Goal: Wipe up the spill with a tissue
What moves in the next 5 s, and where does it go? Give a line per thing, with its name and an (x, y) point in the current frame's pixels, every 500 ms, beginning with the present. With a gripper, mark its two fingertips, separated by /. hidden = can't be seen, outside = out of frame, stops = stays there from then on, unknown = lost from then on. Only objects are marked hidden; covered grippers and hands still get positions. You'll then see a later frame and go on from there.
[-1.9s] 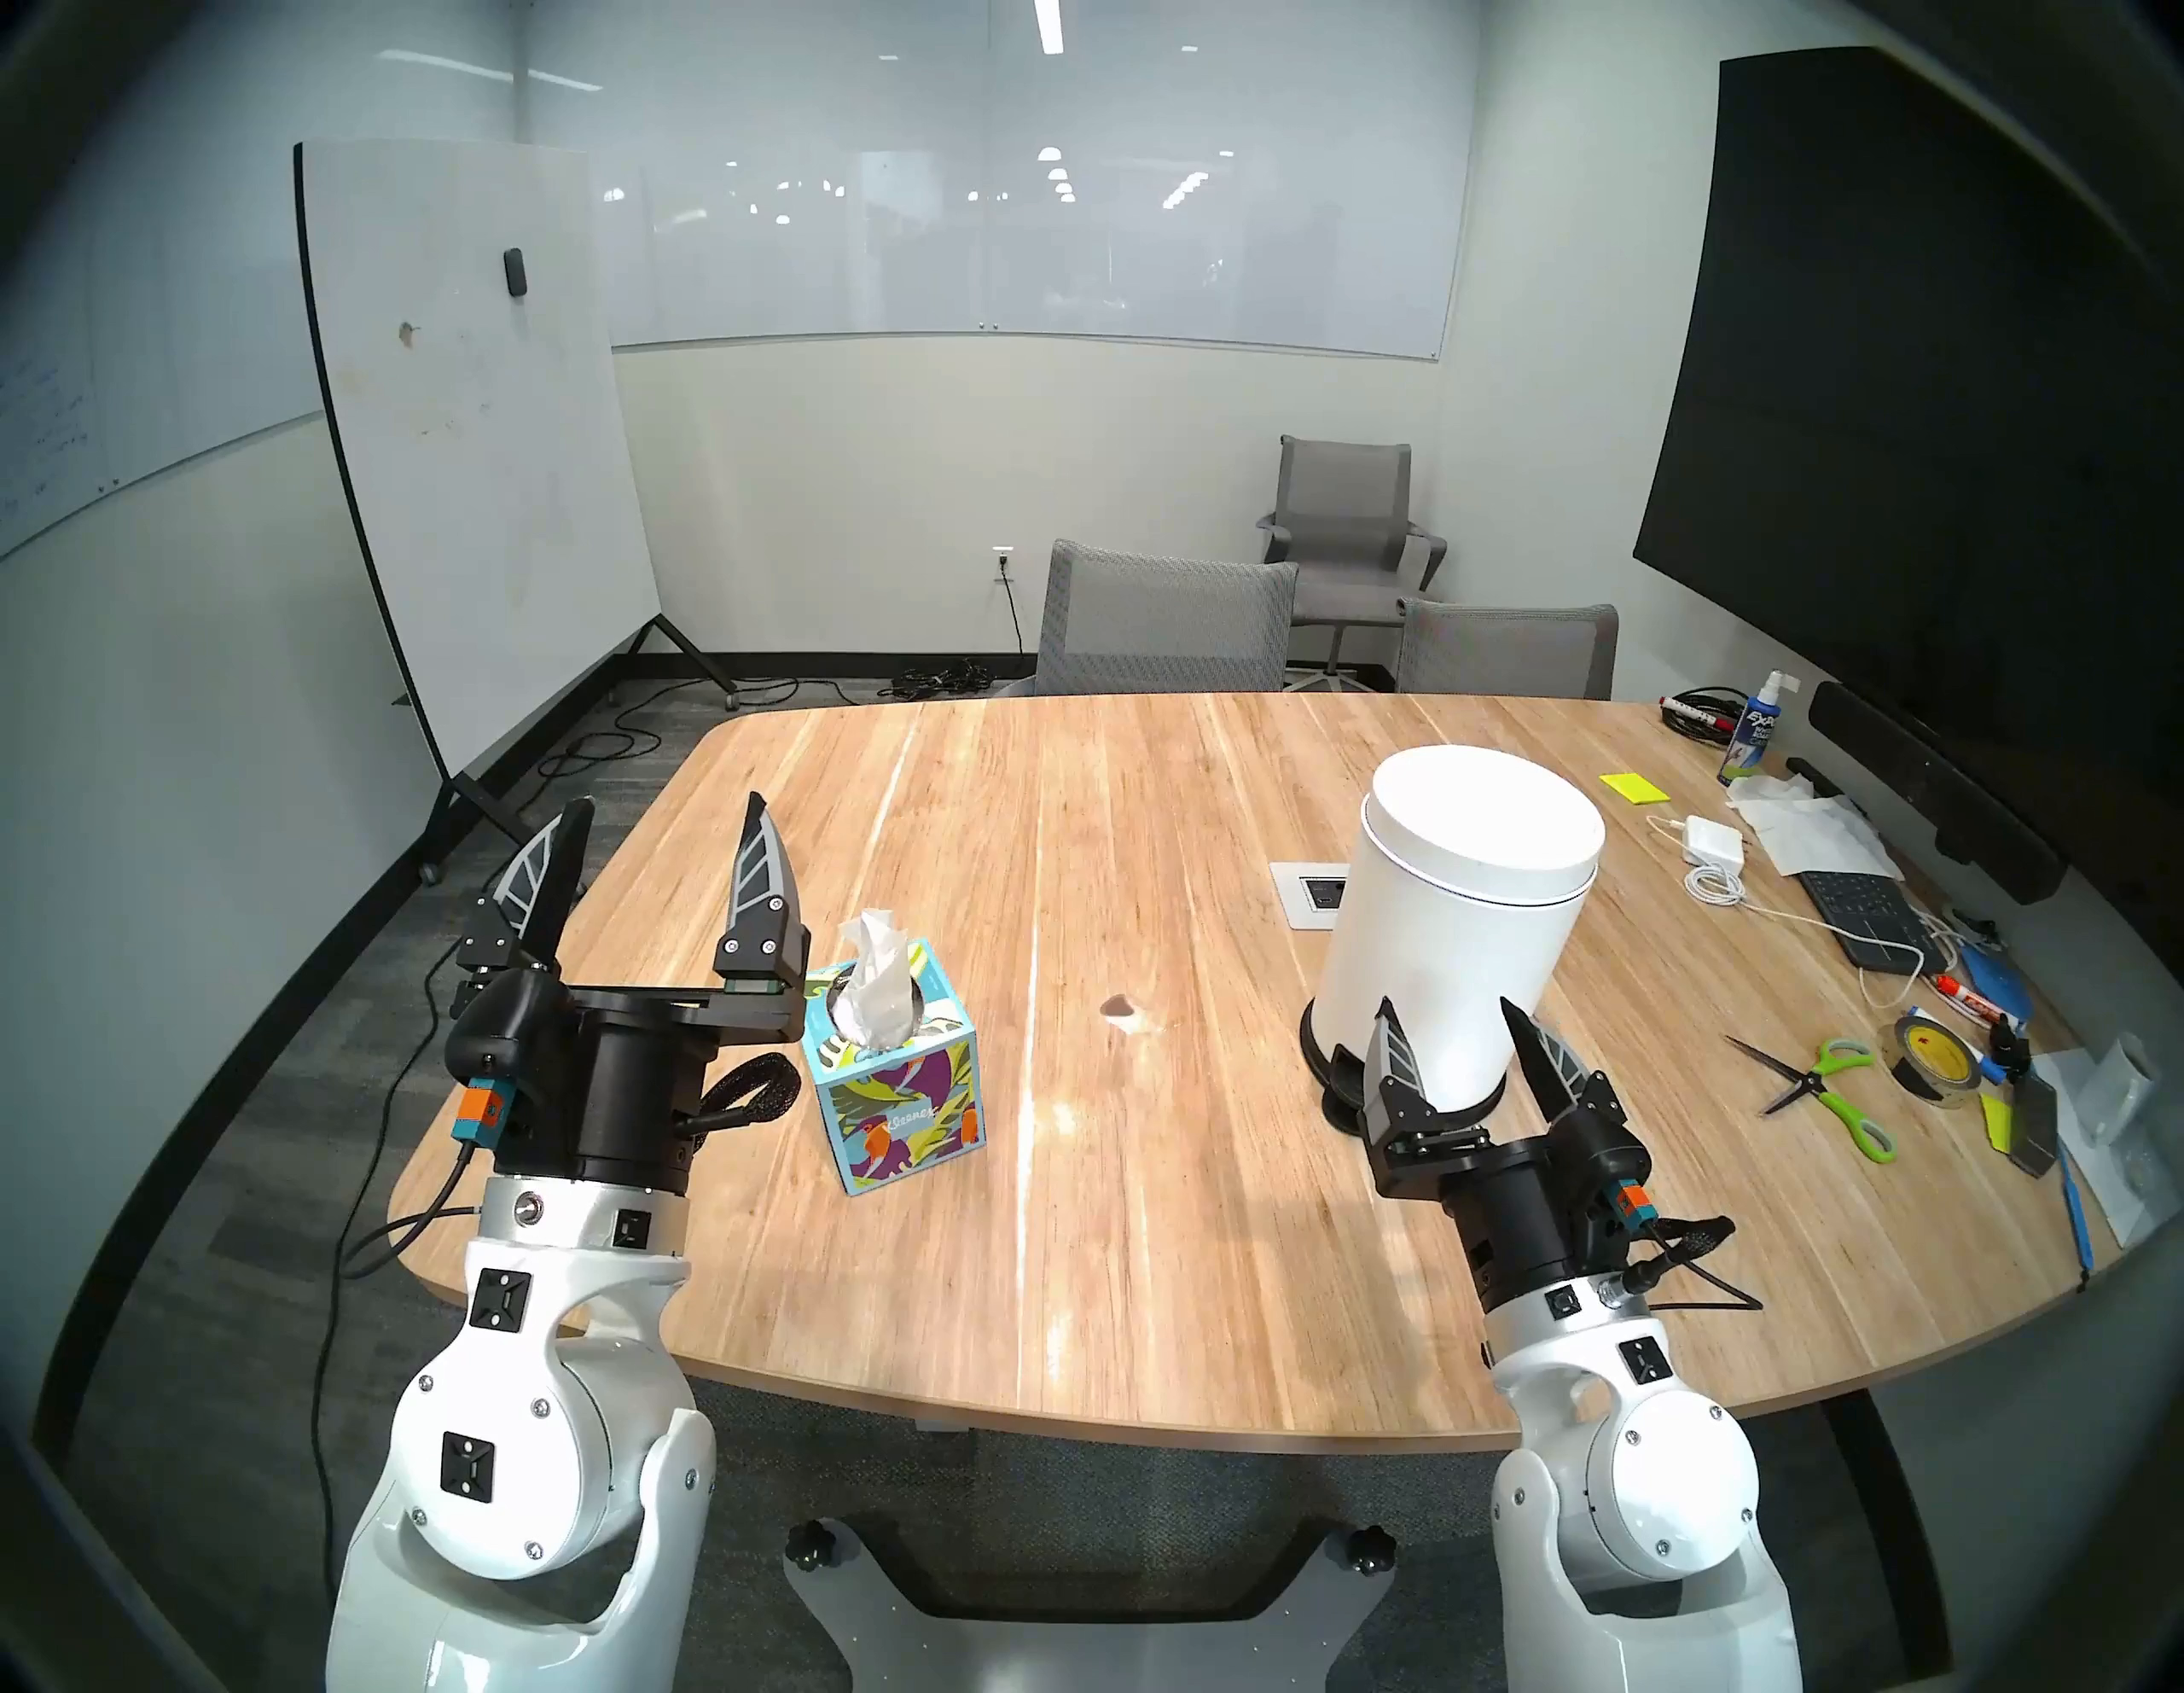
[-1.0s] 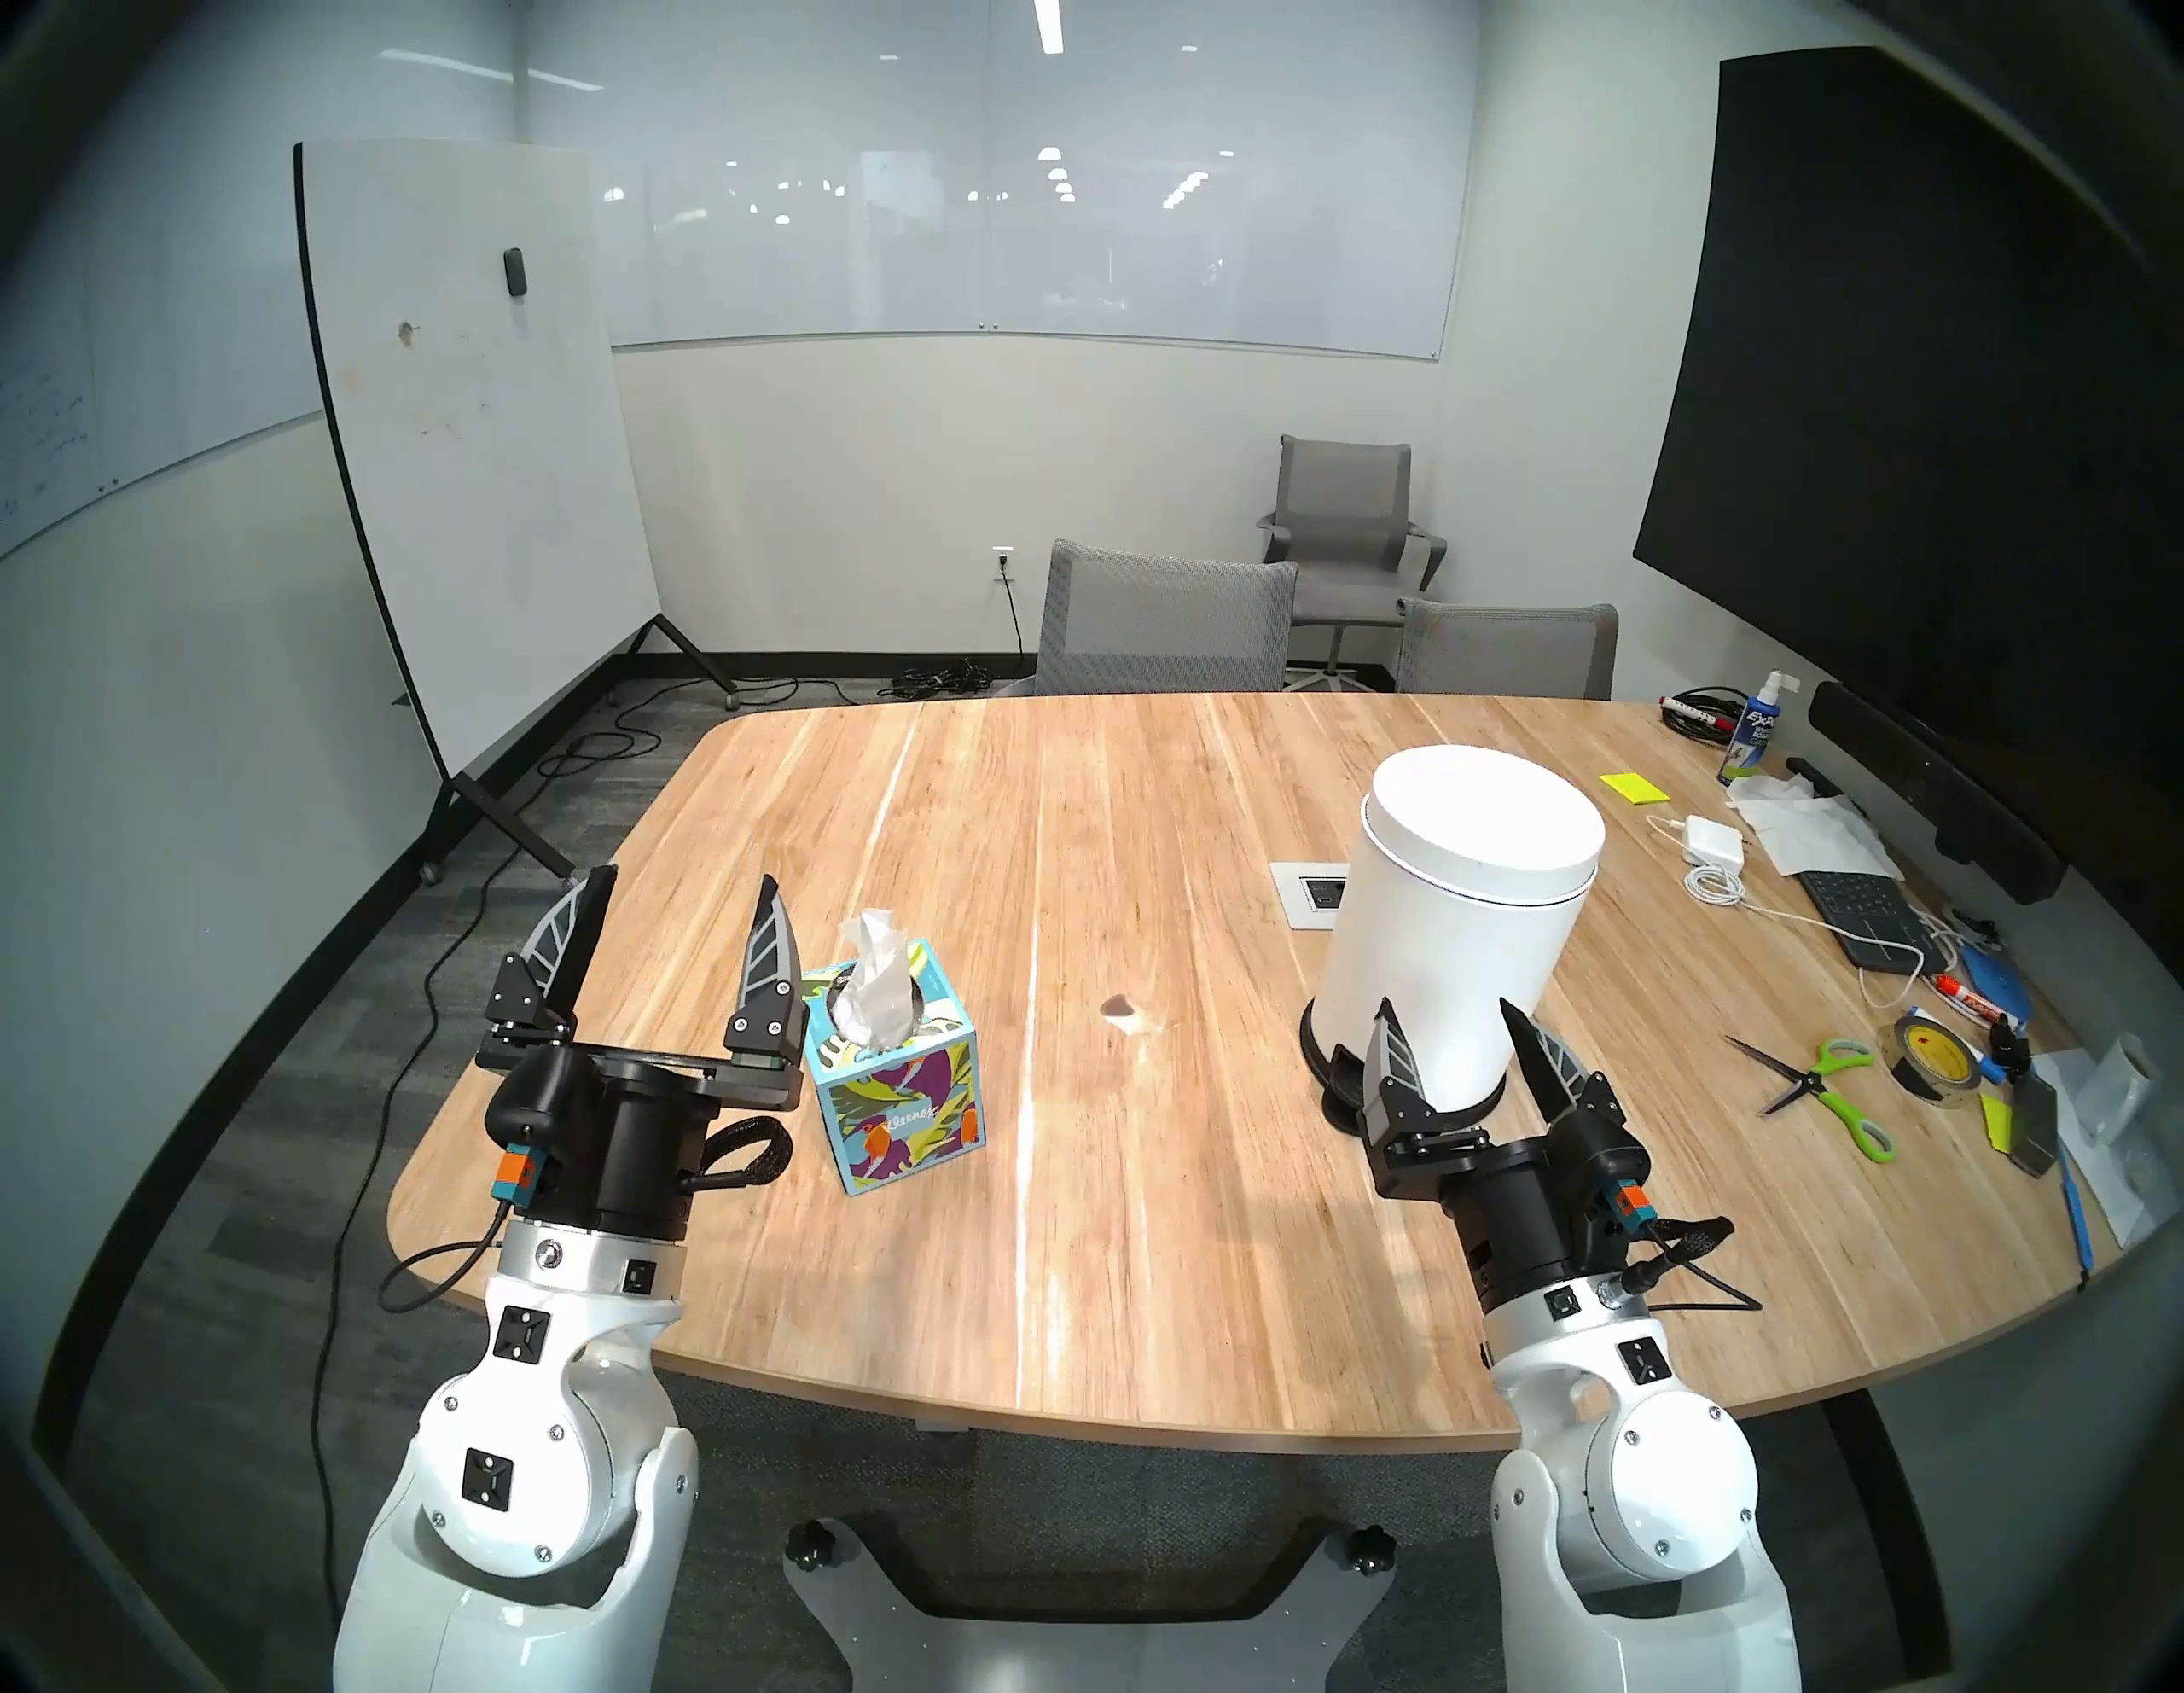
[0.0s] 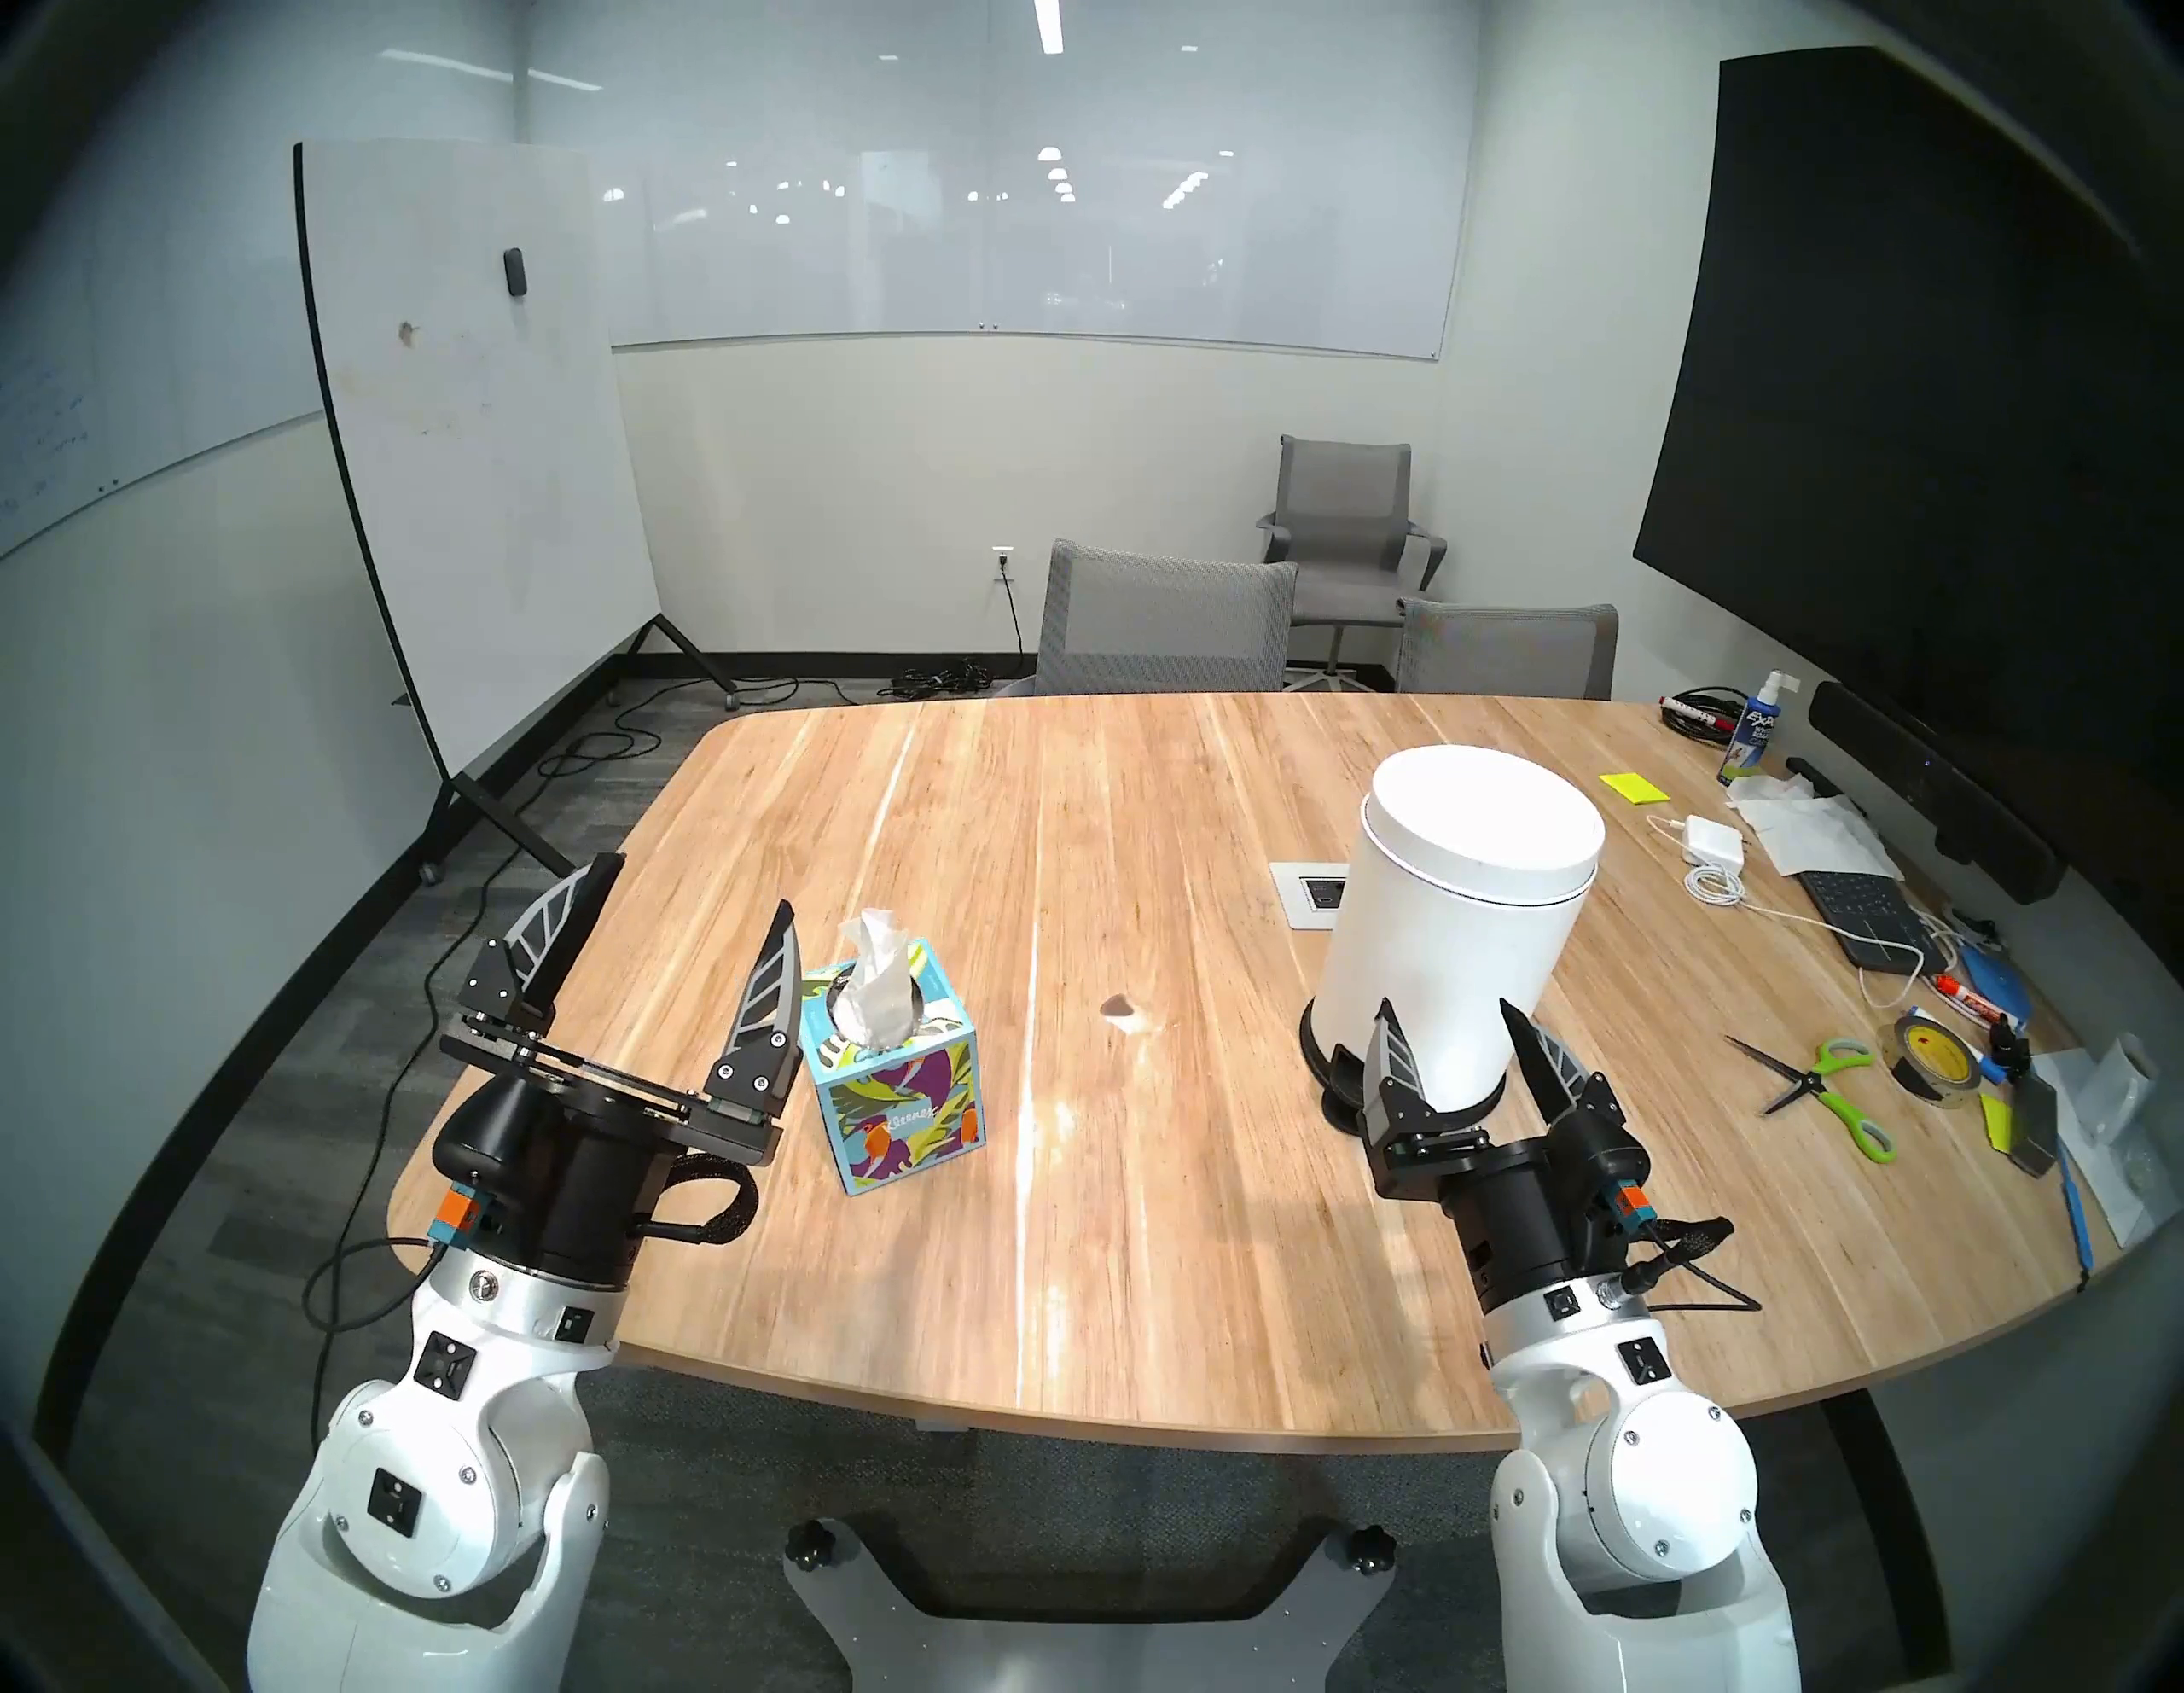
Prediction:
robot's left gripper: (627, 853)/(784, 902) (668, 923)/(807, 985) (690, 906)/(826, 985) (707, 918)/(829, 1013) (756, 899)/(864, 1008) (793, 896)/(889, 1007) (843, 915)/(925, 1031) (867, 926)/(940, 1041) (899, 973)/(960, 1082) (928, 1003)/(979, 1112) (941, 996)/(987, 1108)

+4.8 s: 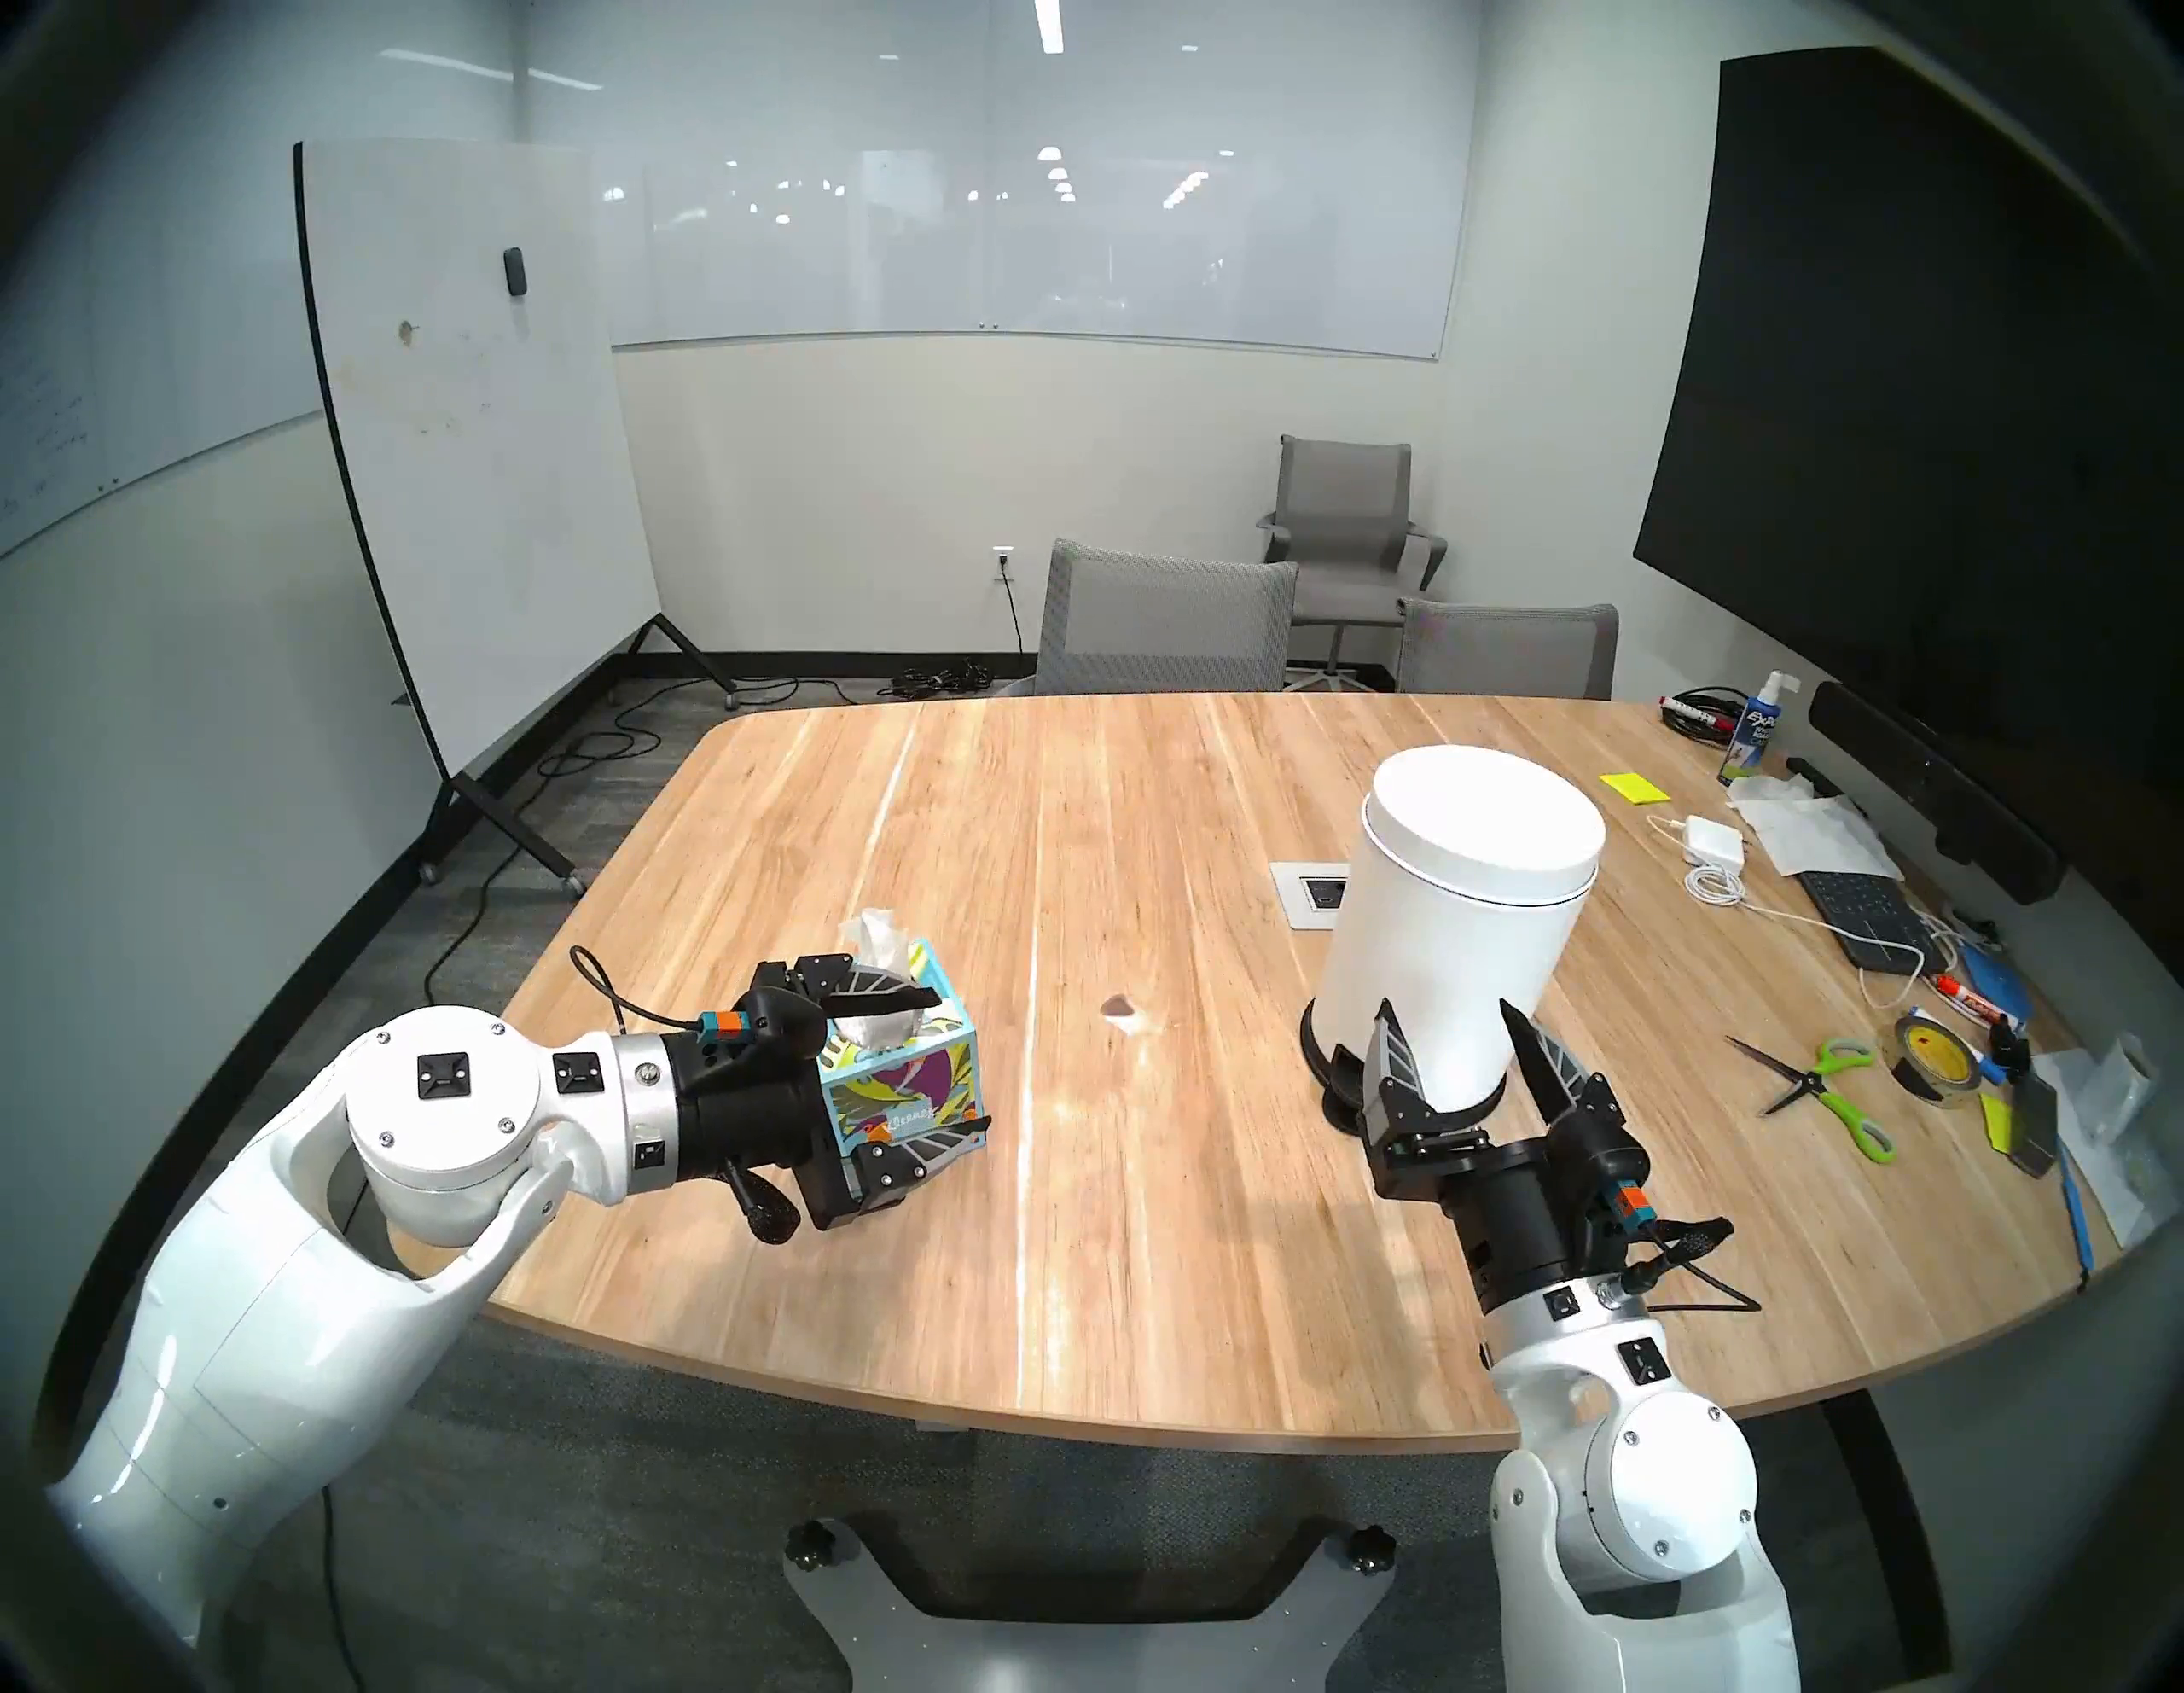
robot's left gripper: (943, 1000)/(990, 1113) (919, 978)/(969, 1087) (833, 929)/(903, 1032) (753, 993)/(838, 1081) (728, 1076)/(816, 1152) (717, 1100)/(807, 1172) (732, 1095)/(820, 1169) (734, 1092)/(820, 1167) (716, 1091)/(805, 1164) (715, 1073)/(804, 1150) (709, 1069)/(800, 1146)

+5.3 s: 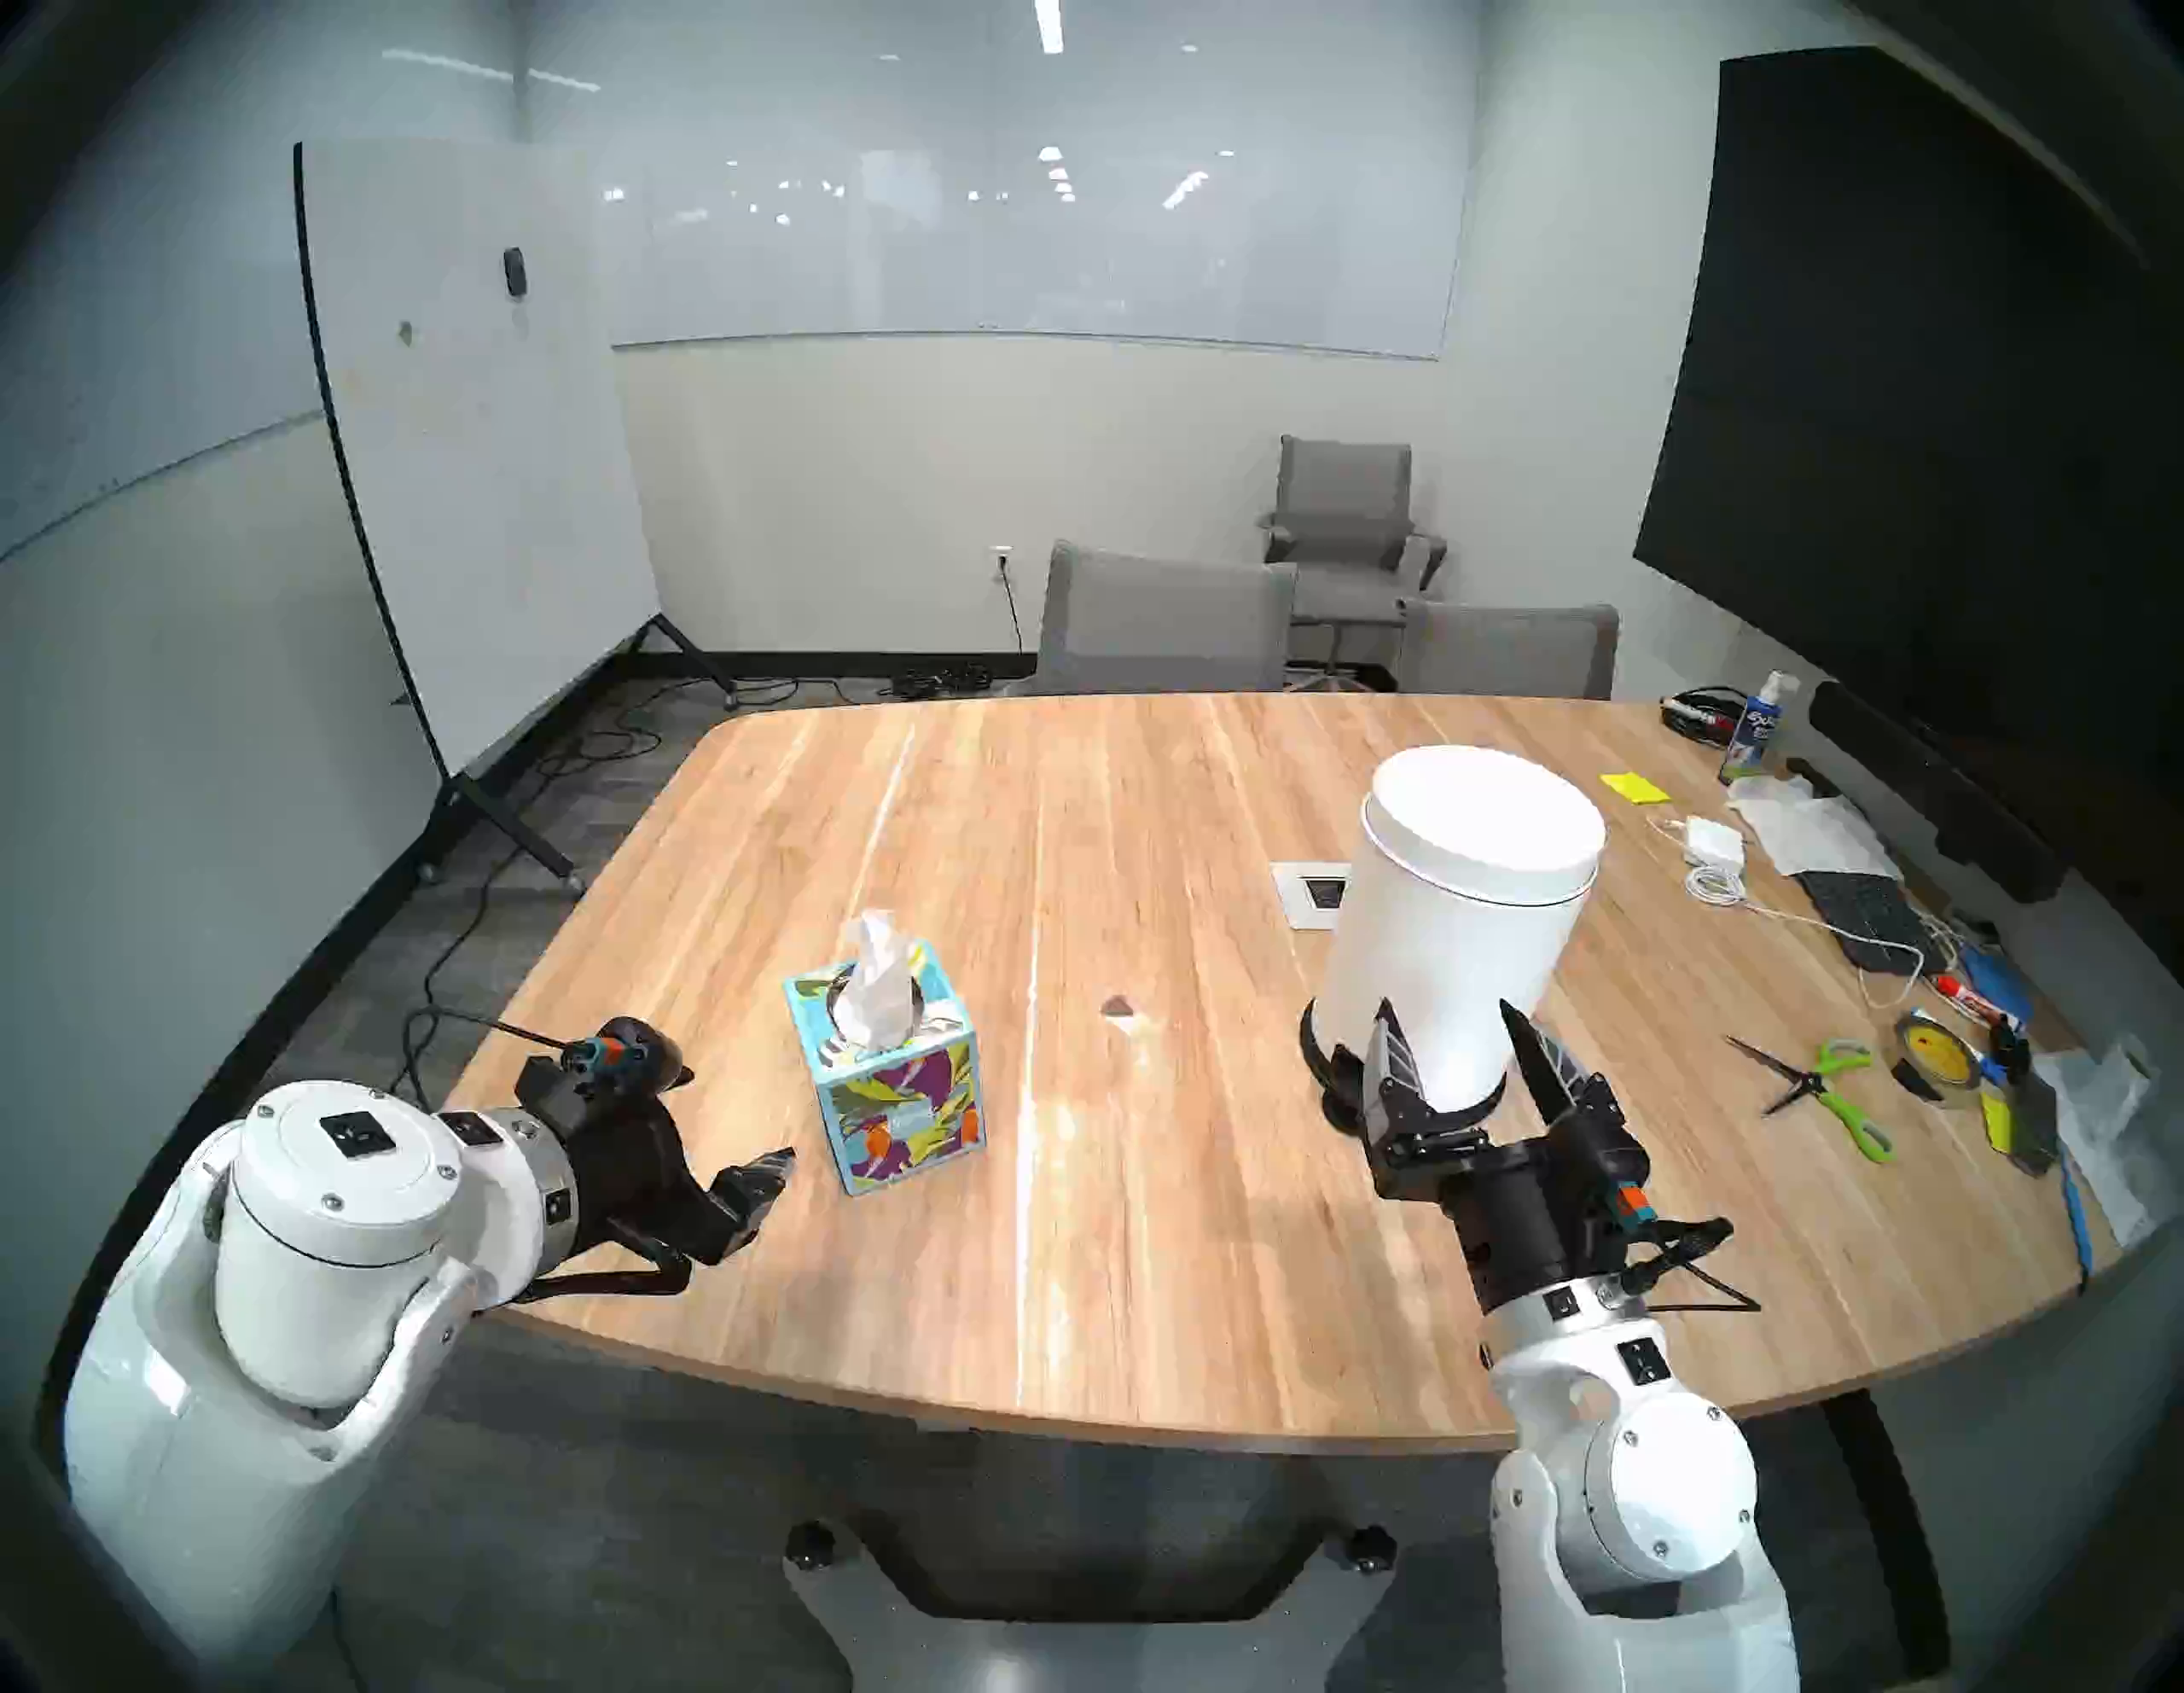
robot's left gripper: (698, 1073)/(792, 1145) (693, 1079)/(791, 1146) (709, 1064)/(804, 1136) (707, 1057)/(803, 1128) (705, 1052)/(801, 1125) (724, 1026)/(816, 1108) (736, 1029)/(824, 1113) (785, 1107)/(868, 1183) (839, 1140)/(931, 1203) (851, 1119)/(944, 1168) (854, 1096)/(947, 1136)

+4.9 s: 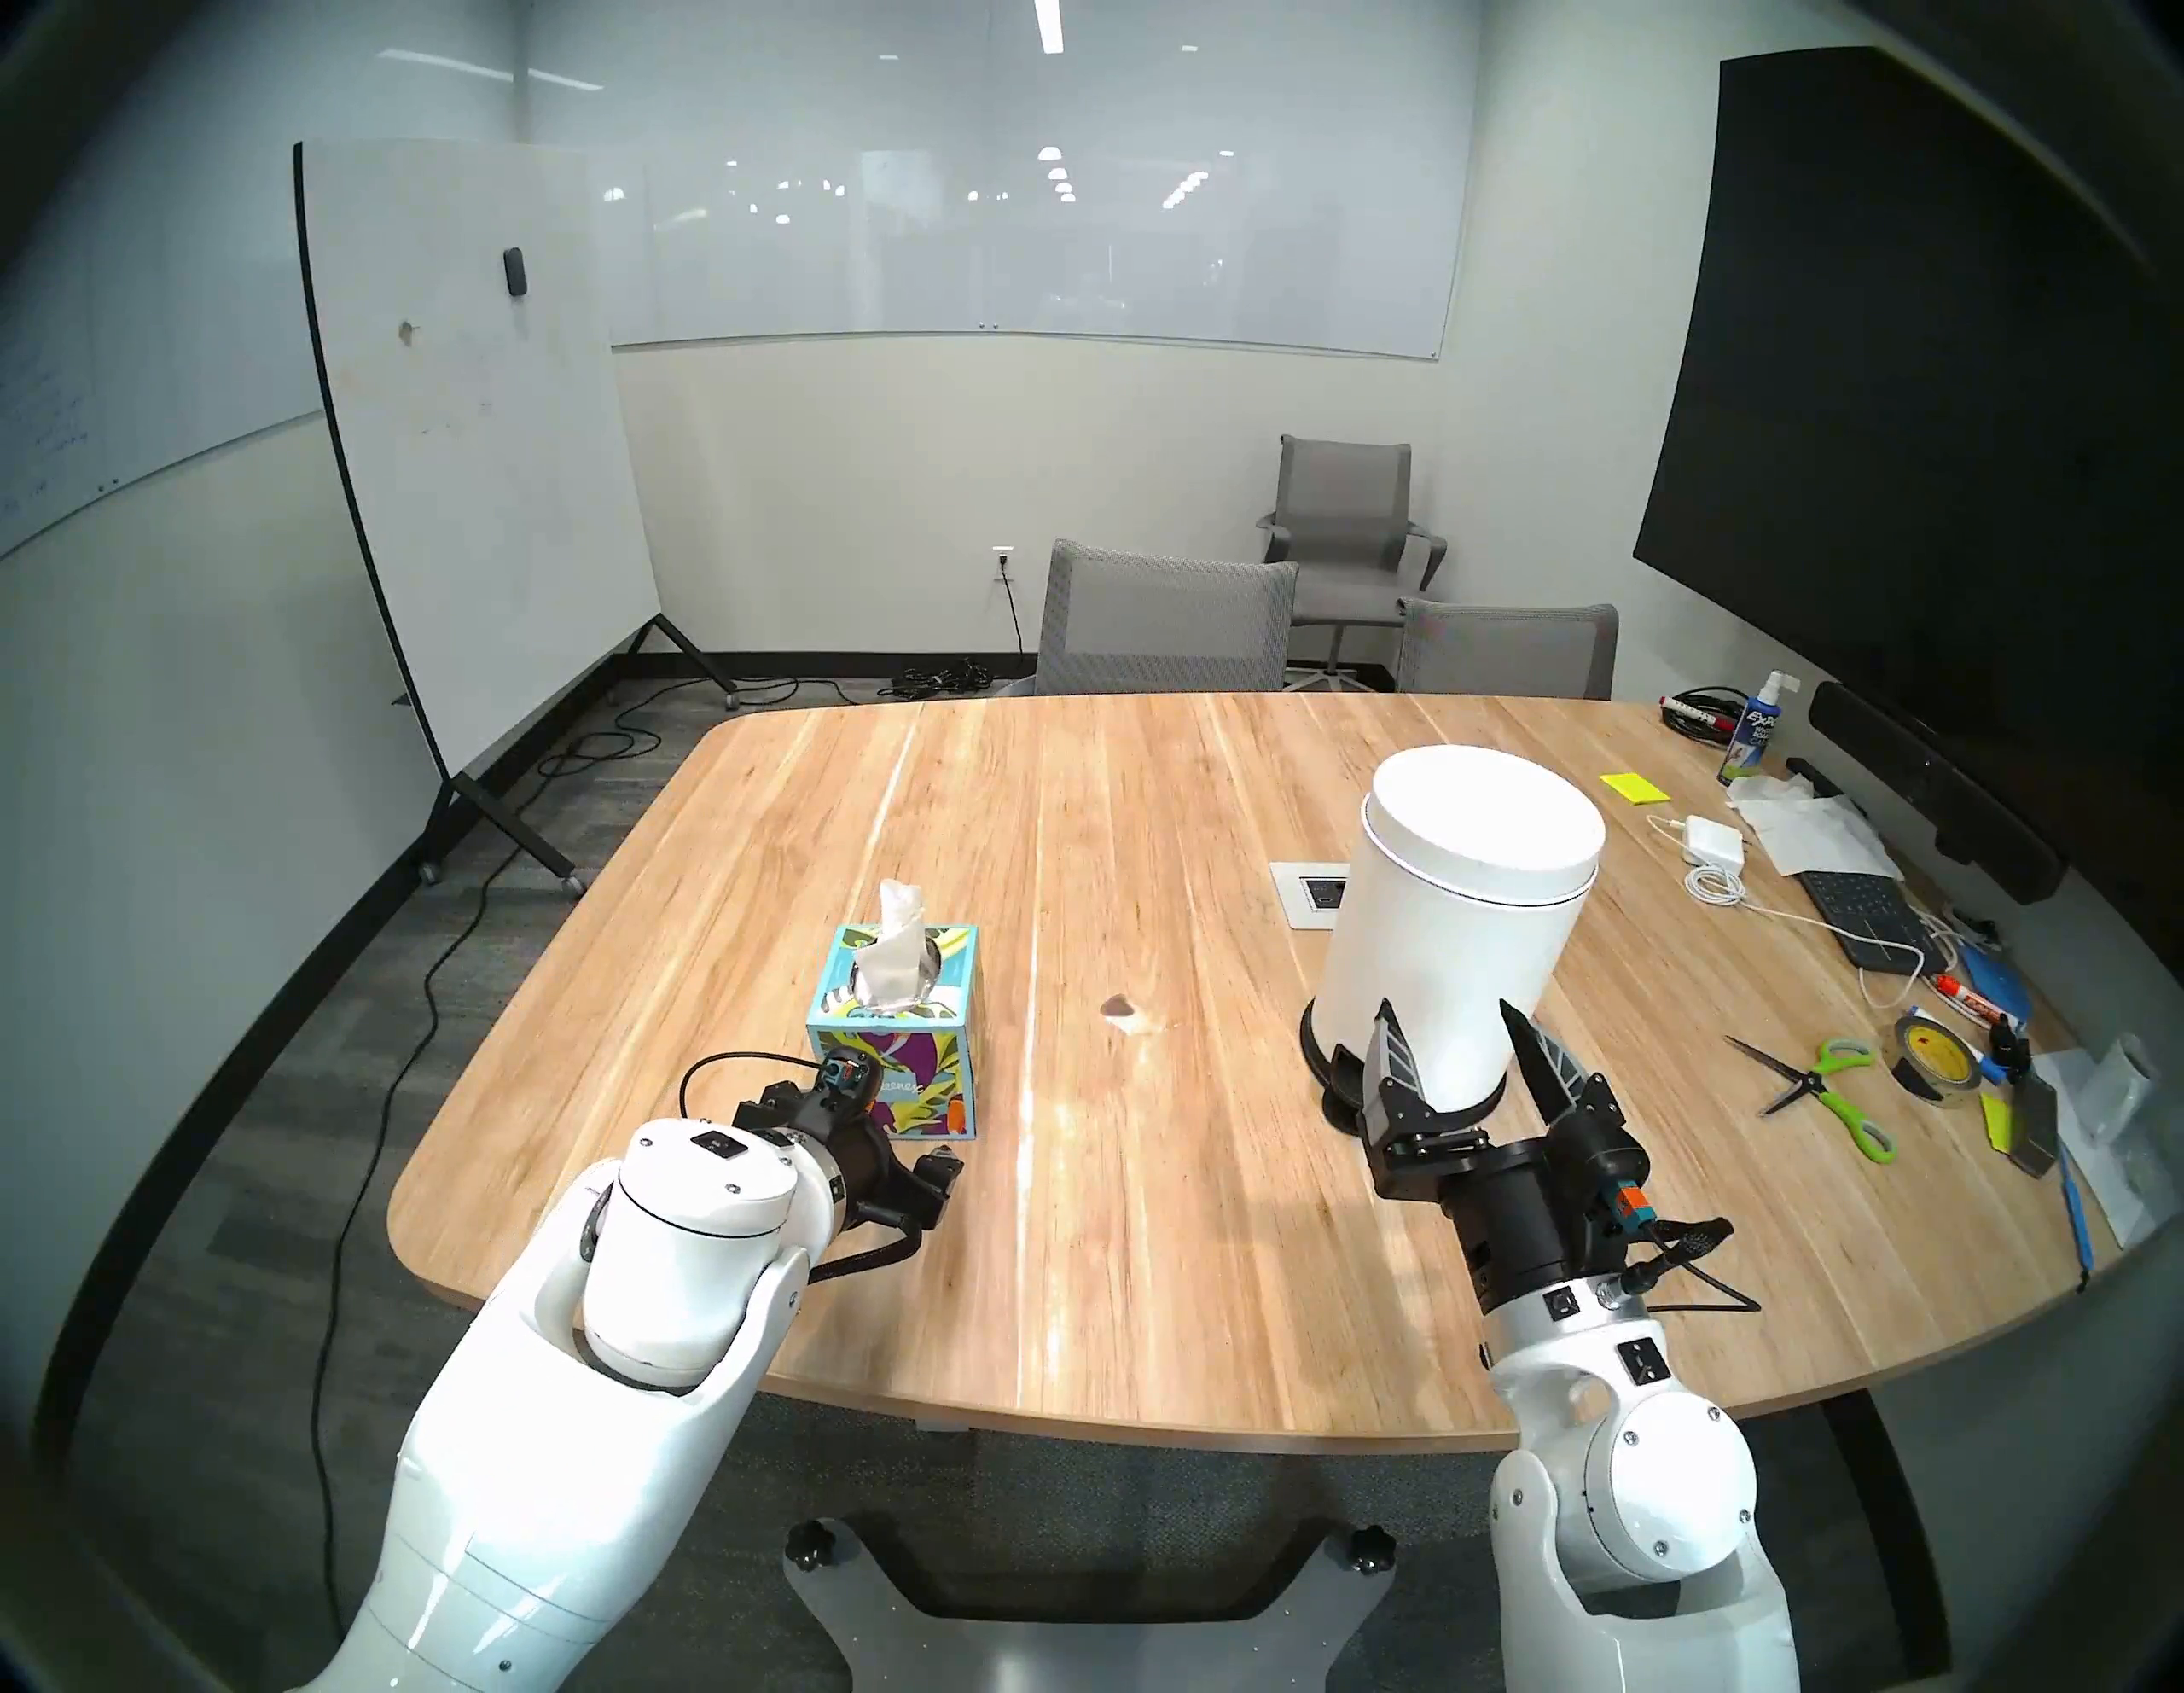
robot's left gripper: (853, 1102)/(945, 1143) (838, 1086)/(933, 1118) (801, 1086)/(894, 1107) (751, 1041)/(846, 1057) (719, 1020)/(815, 1029) (676, 966)/(774, 967) (661, 833)/(766, 832) (698, 853)/(805, 867) (778, 902)/(886, 941) (879, 1066)/(975, 1138) (843, 1166)/(933, 1242)

